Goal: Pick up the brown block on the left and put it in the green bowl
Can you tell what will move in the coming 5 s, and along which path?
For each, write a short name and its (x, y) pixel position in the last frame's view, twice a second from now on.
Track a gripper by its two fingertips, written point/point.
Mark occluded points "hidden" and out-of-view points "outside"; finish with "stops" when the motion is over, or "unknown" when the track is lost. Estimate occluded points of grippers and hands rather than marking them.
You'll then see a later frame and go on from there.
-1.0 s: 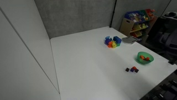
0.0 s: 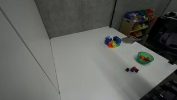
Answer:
brown block: (127, 70) (127, 70) (127, 70) (127, 70) (127, 70) (127, 70) (127, 70) (127, 69) (127, 65) (137, 56) (148, 56)
gripper: (176, 31)/(174, 33) (158, 40)/(152, 42) (149, 50)/(143, 53) (143, 53)/(138, 58) (137, 58)/(132, 63) (133, 64)/(129, 69) (130, 67)/(126, 72) (127, 69)/(126, 72) (127, 65)/(126, 67) (136, 55)/(135, 57) (153, 50)/(150, 51)

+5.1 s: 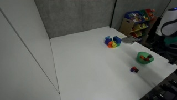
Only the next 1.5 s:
brown block: (150, 57) (147, 60) stops
gripper: (155, 49)/(152, 51) (168, 42)/(158, 45) outside/(167, 37) outside/(170, 27)

